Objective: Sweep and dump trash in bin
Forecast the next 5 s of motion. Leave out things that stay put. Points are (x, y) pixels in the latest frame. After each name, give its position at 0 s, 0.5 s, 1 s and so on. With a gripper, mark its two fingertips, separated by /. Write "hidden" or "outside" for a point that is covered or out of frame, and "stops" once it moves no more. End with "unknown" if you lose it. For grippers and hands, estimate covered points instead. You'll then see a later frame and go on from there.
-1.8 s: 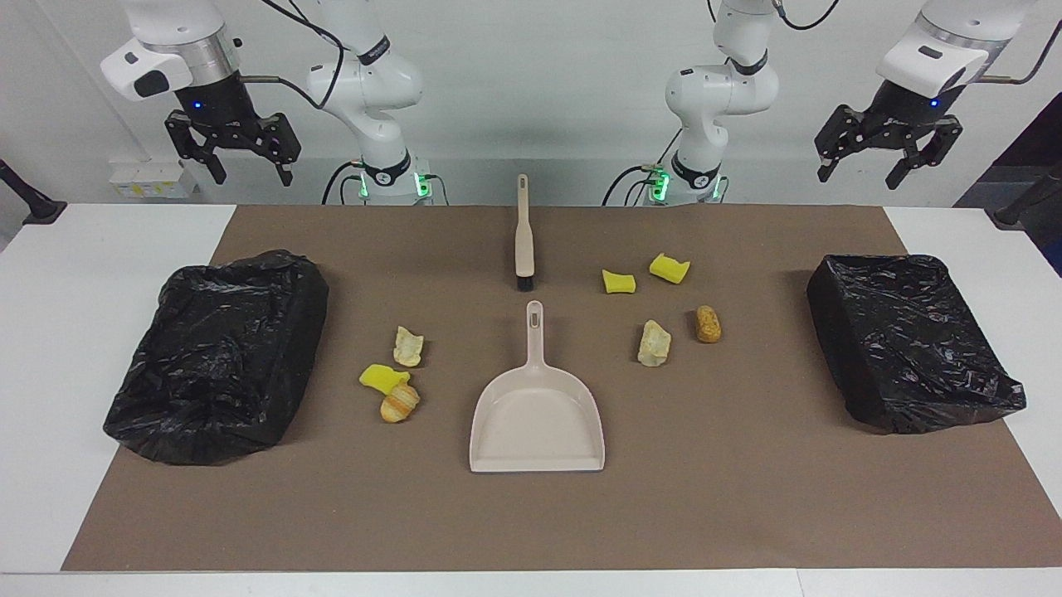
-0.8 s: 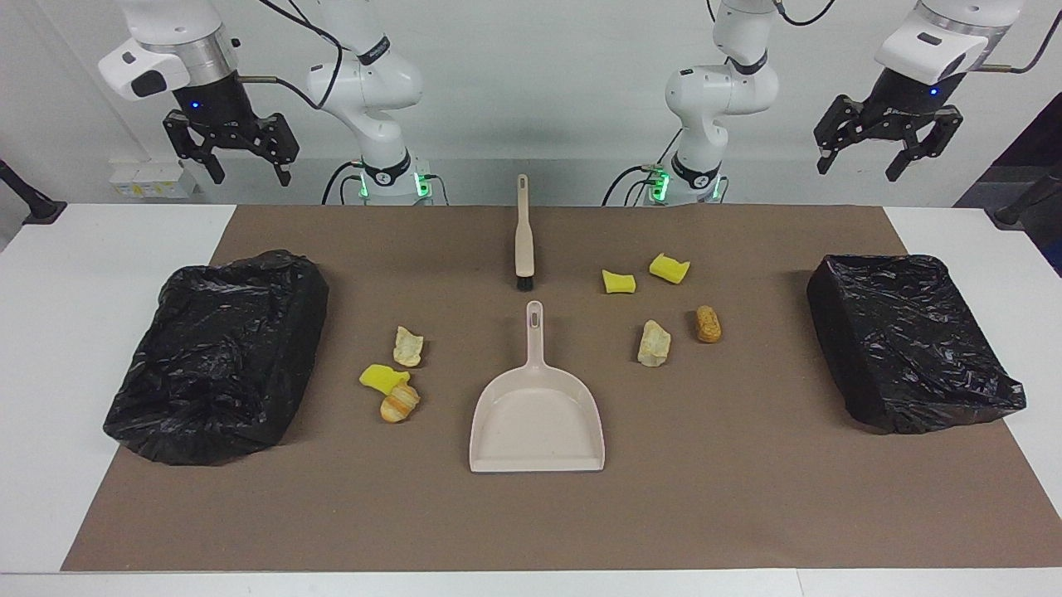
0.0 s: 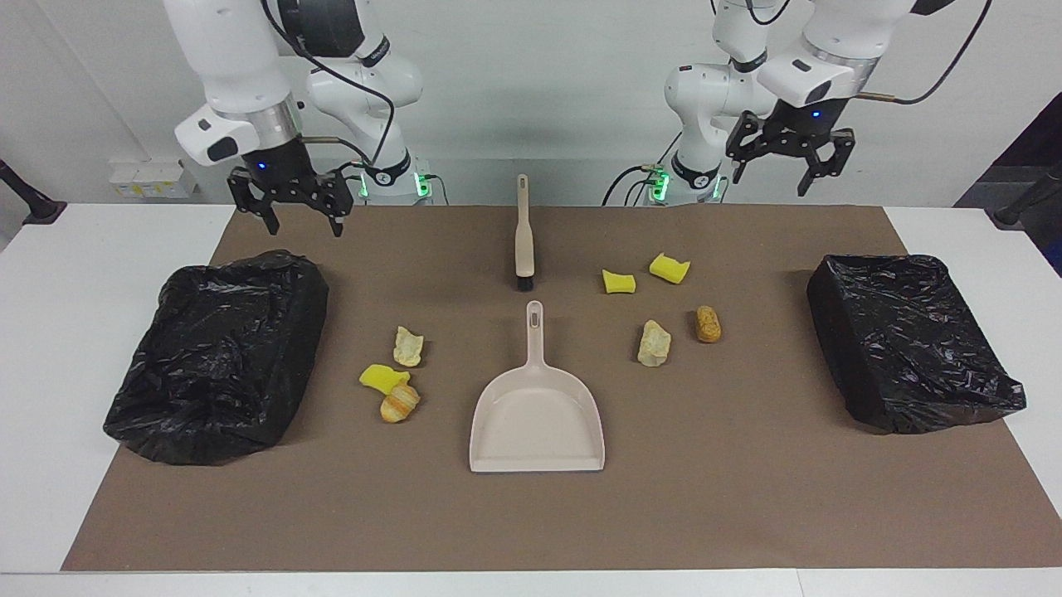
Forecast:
beige dustpan: (536, 411) (536, 411) (536, 411) (536, 411) (536, 411) (536, 411) (521, 398) (506, 366) (515, 321) (534, 287) (541, 290)
beige hand brush: (524, 237) (524, 237) (524, 237) hidden hidden hidden hidden (606, 251) (683, 279) (742, 303) (715, 317)
robot's left gripper: (732, 181)/(792, 192) (616, 191)/(666, 201) (542, 188)/(584, 198) (507, 192)/(545, 201) (505, 201)/(541, 207) (516, 208)/(528, 209) (542, 201)/(553, 201) (604, 220)/(616, 218) (684, 245)/(696, 242) (714, 261)/(726, 259) (699, 276)/(711, 275)
robot's right gripper: (285, 237)/(343, 239) (400, 320)/(452, 324) (473, 342)/(522, 344) (510, 343)/(557, 343) (512, 342)/(556, 342) (519, 343)/(544, 343) (488, 346)/(504, 340) (425, 307)/(437, 295) (453, 296)/(458, 282) (468, 273)/(472, 261) (483, 277)/(488, 266)

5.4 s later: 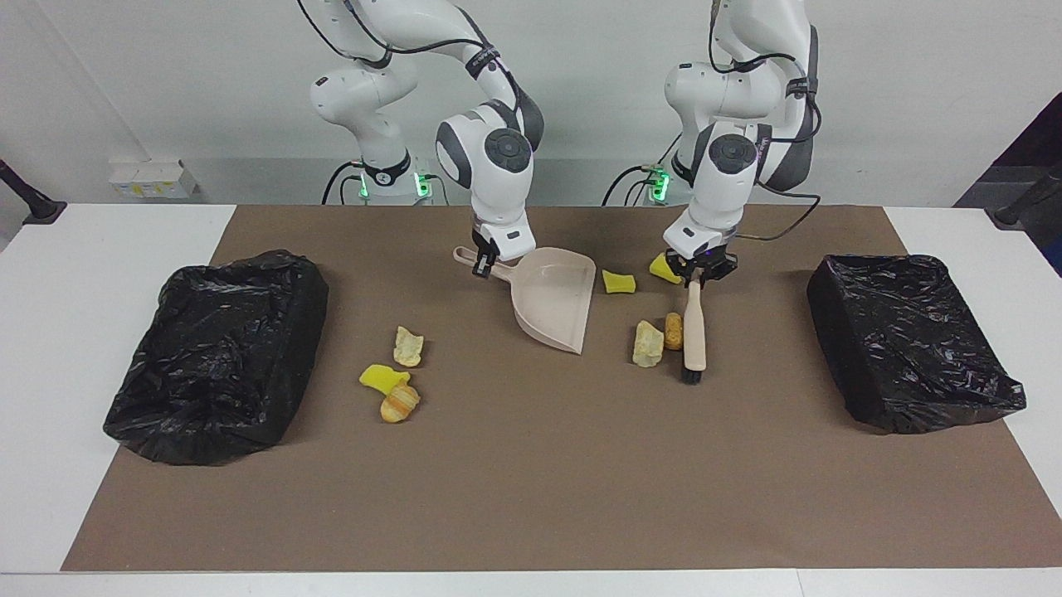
beige hand brush: (694, 328) (621, 298) (616, 284) (627, 272) (683, 260) (707, 250) (686, 251) (649, 263) (609, 276) (591, 276) (598, 277)
yellow sponge piece: (619, 282) (617, 279) (616, 279) (614, 279) (614, 279) (614, 279) (614, 279) (595, 276) (571, 274) (554, 274) (555, 277)
yellow sponge piece: (669, 269) (669, 269) (669, 269) (669, 269) (669, 269) (669, 269) (658, 271) (626, 272) (589, 272) (570, 269) (570, 276)
pale bread chunk: (647, 343) (579, 315) (553, 305) (536, 299) stops
brown oblong bread piece: (674, 330) (604, 296) (577, 283) (558, 274) (551, 275) (551, 275) (551, 275) (551, 275) (551, 275) (542, 275) (540, 275)
robot's left gripper: (684, 286)/(696, 287) (631, 264)/(642, 268) (586, 236)/(597, 241) (625, 226)/(636, 228) (661, 218)/(672, 217) (682, 211)/(692, 208) (658, 216)/(667, 211) (598, 238)/(608, 235) (569, 238)/(580, 237) (562, 237)/(573, 236) (590, 238)/(602, 237)

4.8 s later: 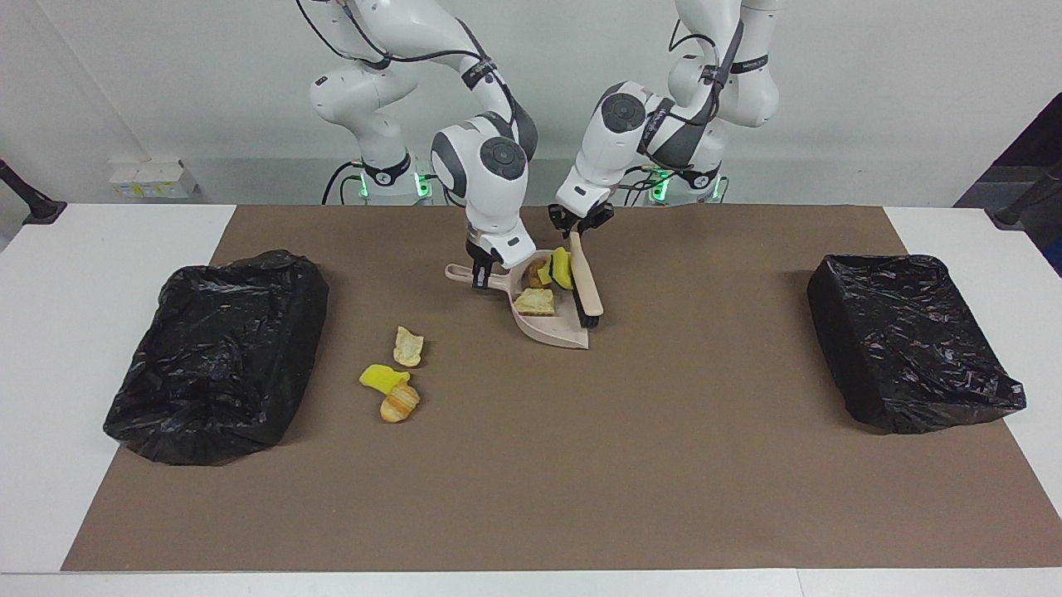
beige dustpan: (543, 295) (542, 295) (538, 298) (538, 298) (539, 298) (539, 298) (539, 298) (519, 291) (459, 269) (339, 266) (211, 288)
beige hand brush: (582, 275) (615, 279) (636, 280) (645, 282) (626, 275) (572, 257) (588, 255) (602, 253) (621, 256) (606, 239) (581, 226)
yellow sponge piece: (546, 274) (564, 280) (570, 280) (571, 280) (572, 280) (539, 283) (542, 285) (528, 278) (468, 253) (347, 245) (223, 265)
yellow sponge piece: (561, 267) (579, 285) (583, 289) (584, 290) (586, 290) (552, 281) (558, 285) (545, 283) (488, 260) (370, 256) (246, 279)
pale bread chunk: (534, 302) (534, 302) (530, 305) (529, 305) (531, 305) (531, 307) (531, 307) (510, 299) (446, 276) (322, 270) (192, 289)
brown oblong bread piece: (538, 275) (542, 275) (540, 278) (539, 279) (541, 279) (529, 280) (528, 280) (510, 272) (452, 247) (336, 240) (212, 260)
robot's left gripper: (575, 237)/(586, 236) (598, 235)/(610, 234) (617, 234)/(629, 233) (630, 241)/(642, 241) (603, 228)/(614, 229) (559, 214)/(571, 216) (575, 214)/(587, 214) (594, 209)/(606, 209) (617, 218)/(629, 218) (597, 199)/(609, 198) (563, 189)/(574, 188)
robot's right gripper: (478, 291)/(480, 279) (478, 291)/(480, 279) (473, 292)/(476, 280) (475, 293)/(477, 281) (473, 293)/(476, 281) (473, 293)/(476, 282) (473, 293)/(476, 282) (467, 289)/(470, 277) (401, 256)/(406, 243) (265, 235)/(275, 222) (99, 247)/(114, 235)

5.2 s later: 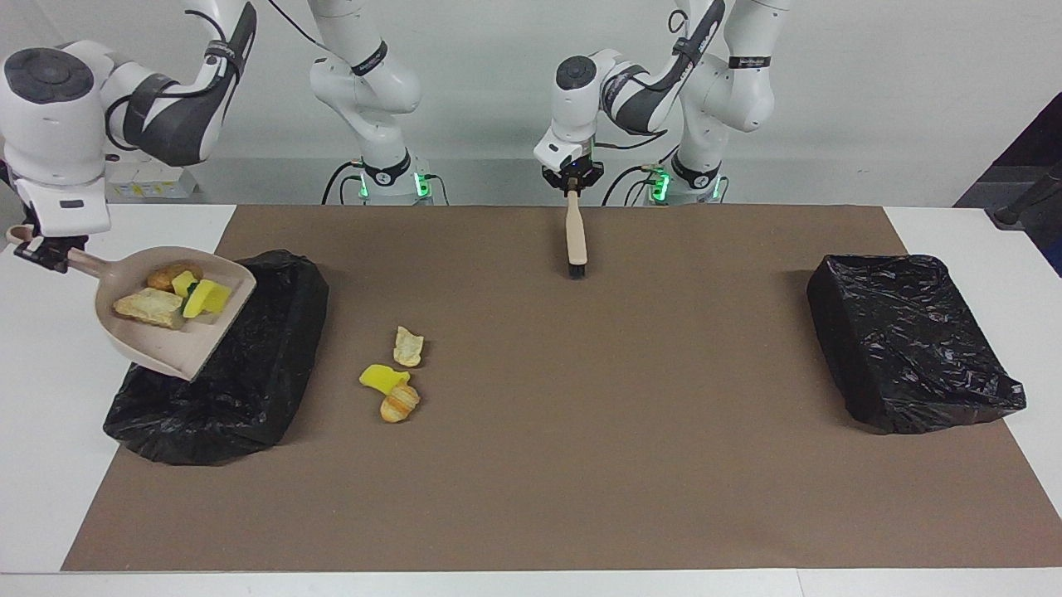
beige dustpan: (168, 305) (155, 304) (137, 294) (154, 266) (296, 291) (422, 328) (504, 365) (553, 389) (581, 395) stops
yellow sponge piece: (184, 284) (230, 314) (255, 335) stops
yellow sponge piece: (207, 298) (233, 306) (243, 313) stops
pale bread chunk: (149, 307) (189, 309) (212, 308) (208, 313) stops
brown oblong bread piece: (171, 277) (217, 285) (238, 291) stops
robot's left gripper: (563, 195)/(573, 194) (563, 197)/(573, 197) (563, 199)/(574, 199) (555, 211)/(594, 212) (609, 230)/(657, 239) (700, 234)/(761, 244) (805, 194)/(872, 202) (828, 186)/(895, 193) stops
robot's right gripper: (60, 267)/(74, 254) (39, 291)/(43, 274) (19, 286)/(20, 268) (23, 218)/(32, 202) (215, 236)/(229, 225) (381, 251)/(398, 247) (487, 298)/(504, 298) (554, 320)/(570, 320) (571, 326)/(587, 326) (550, 302)/(596, 301) (515, 253)/(562, 253)

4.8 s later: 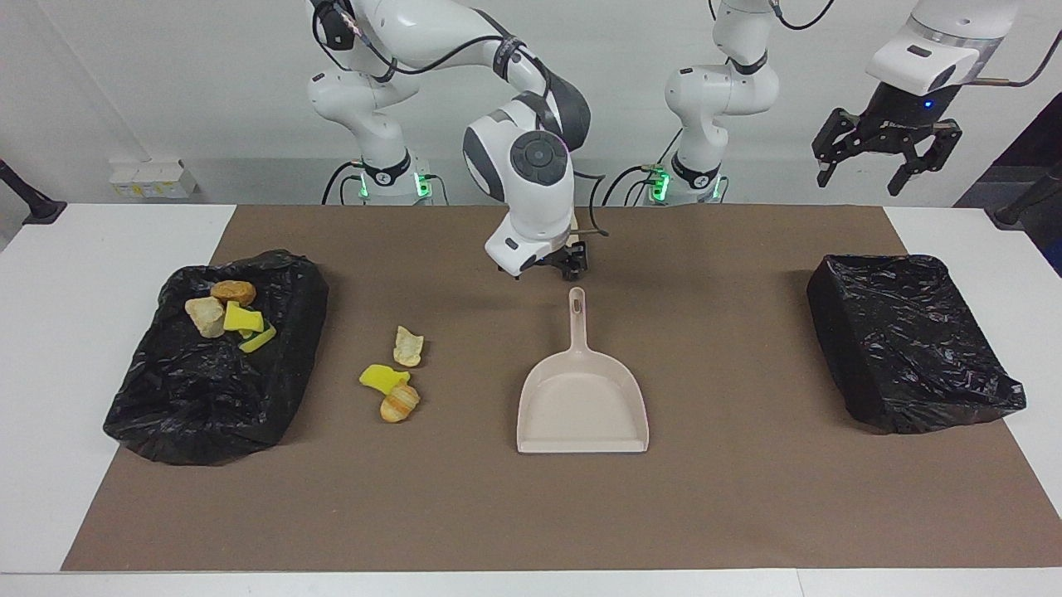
beige dustpan: (581, 395) (581, 395) (581, 395) (581, 395) (581, 395) (581, 395) (579, 404) (568, 397) (556, 386) stops
beige hand brush: (569, 227) (569, 227) (569, 227) (569, 227) (565, 229) (546, 240) (486, 261) (401, 315) (347, 357) (363, 372) (409, 364)
yellow sponge piece: (383, 378) (383, 378) (383, 378) (383, 378) (383, 378) (383, 378) (383, 378) (383, 378) (383, 378) (392, 376) (441, 370)
golden bread roll piece: (400, 403) (400, 403) (400, 403) (400, 403) (400, 403) (400, 403) (400, 403) (400, 403) (400, 403) (408, 400) (447, 398)
robot's left gripper: (826, 183)/(892, 190) (817, 186)/(883, 194) (706, 243)/(766, 255) (603, 288)/(654, 297) (562, 321)/(608, 328) (556, 325)/(592, 331) (576, 335)/(591, 337) (587, 332)/(591, 333) (585, 320)/(596, 326) stops
robot's right gripper: (520, 277)/(567, 277) (531, 215)/(575, 215) (548, 196)/(586, 196) (547, 199)/(584, 200) (560, 203)/(572, 203) (548, 211)/(559, 212) (489, 222)/(500, 223) (398, 271)/(412, 271) (317, 316)/(331, 314) (333, 327)/(346, 323) (399, 318)/(412, 314)

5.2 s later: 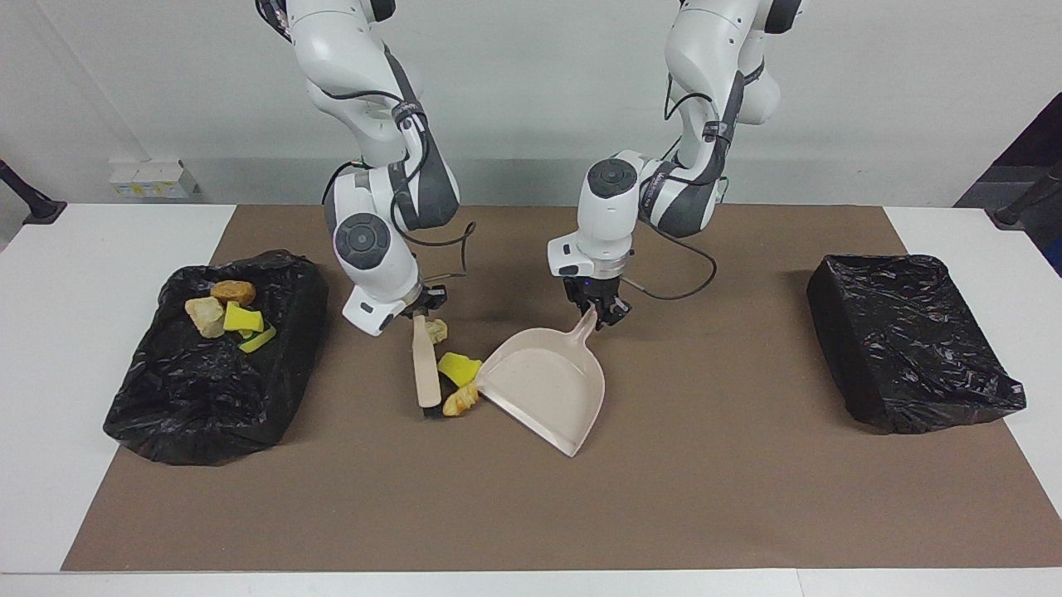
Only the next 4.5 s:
beige dustpan: (546, 383) (544, 383) (542, 381) (542, 377) (553, 370) (561, 353) (556, 339) stops
beige hand brush: (425, 360) (378, 346) (394, 327) (440, 330) (433, 334) (424, 334) (452, 331) (472, 329) (494, 327) (508, 322)
pale bread chunk: (431, 333) (430, 337) (437, 335) (462, 328) (463, 331) (459, 337) (479, 331) (497, 328) (519, 328) (547, 328)
yellow sponge piece: (460, 368) (457, 367) (458, 362) (469, 350) (484, 342) (491, 339) (502, 328) (513, 320) (533, 318) (564, 318)
golden bread roll piece: (461, 398) (478, 426) (475, 420) stops
robot's left gripper: (585, 320)/(597, 328) (585, 320)/(597, 328) (584, 319)/(598, 329) (590, 322)/(600, 331) (623, 335)/(630, 347) (632, 331)/(636, 344) (621, 317)/(623, 329) stops
robot's right gripper: (412, 315)/(425, 313) (353, 294)/(367, 295) (395, 280)/(407, 281) (444, 284)/(456, 284) (439, 286)/(451, 286) (421, 285)/(434, 285) (462, 285)/(473, 285) (466, 285)/(478, 285) (492, 285)/(503, 285) (525, 278)/(536, 277)

